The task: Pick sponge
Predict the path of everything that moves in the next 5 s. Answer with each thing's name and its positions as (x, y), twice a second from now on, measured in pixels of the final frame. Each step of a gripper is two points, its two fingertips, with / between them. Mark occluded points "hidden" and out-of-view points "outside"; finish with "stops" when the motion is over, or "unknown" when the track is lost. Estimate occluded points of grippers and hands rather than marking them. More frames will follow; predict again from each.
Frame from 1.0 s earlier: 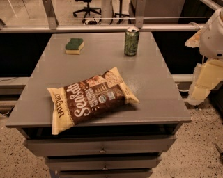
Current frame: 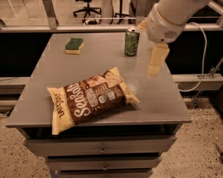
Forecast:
robot gripper: (136, 29)/(153, 74) (125, 27)/(145, 70) (117, 17)/(136, 64) (92, 7)/(117, 53) (70, 5)/(102, 47) (69, 3)/(102, 45) (67, 6)/(101, 45) (60, 21)/(97, 47) (54, 35)/(94, 48) (55, 40)/(91, 50) (55, 44)/(88, 52)

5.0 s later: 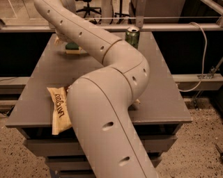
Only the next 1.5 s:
green and yellow sponge: (75, 46) (72, 46) (70, 47) (66, 36)
robot gripper: (55, 44)/(88, 52) (58, 46)/(83, 51) (61, 47)/(78, 51) (57, 35)/(74, 43)

